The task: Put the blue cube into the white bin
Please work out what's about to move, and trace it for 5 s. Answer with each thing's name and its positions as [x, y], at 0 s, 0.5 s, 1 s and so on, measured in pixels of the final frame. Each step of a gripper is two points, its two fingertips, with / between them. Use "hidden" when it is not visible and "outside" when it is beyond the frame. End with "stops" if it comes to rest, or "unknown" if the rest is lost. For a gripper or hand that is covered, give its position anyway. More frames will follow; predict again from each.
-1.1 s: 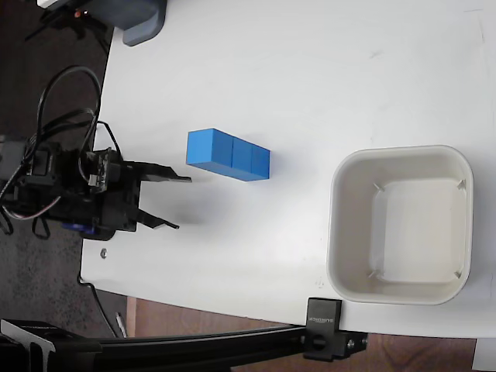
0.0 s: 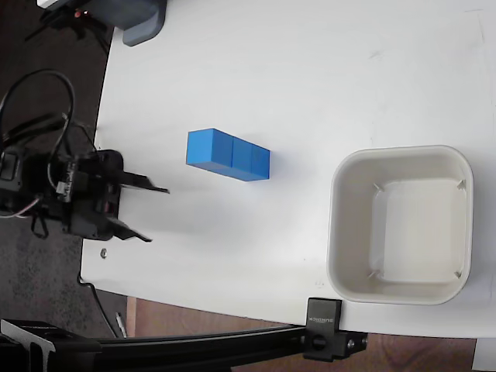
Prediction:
blue cube: [210, 150] [210, 150] [210, 150] [210, 150] [210, 150] [210, 150] [210, 150] [210, 150] [208, 150] [218, 147] [274, 161]
black robot gripper: [169, 191]/[151, 240] [113, 144]/[104, 202] [156, 93]/[146, 155] [187, 98]/[180, 155] [203, 113]/[195, 168] [209, 118]/[202, 172] [213, 121]/[207, 175] [214, 125]/[210, 171] [213, 128]/[210, 168] [221, 124]/[221, 166] [279, 135]/[280, 183]

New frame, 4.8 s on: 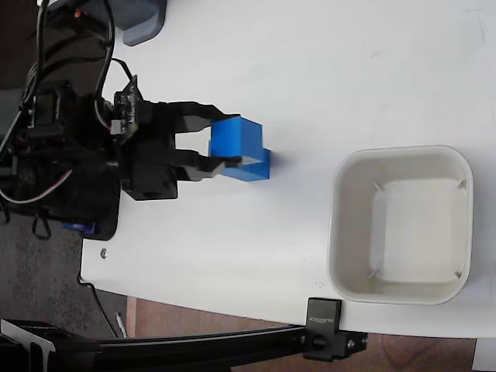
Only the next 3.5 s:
blue cube: [236, 141] [331, 191] [389, 212] [414, 218] stops
black robot gripper: [239, 116]/[241, 162] [338, 164]/[338, 215] [366, 165]/[361, 232] [316, 158]/[307, 224] [229, 153]/[220, 210] [189, 166]/[179, 217] [186, 179]/[173, 227] [188, 183]/[175, 231]

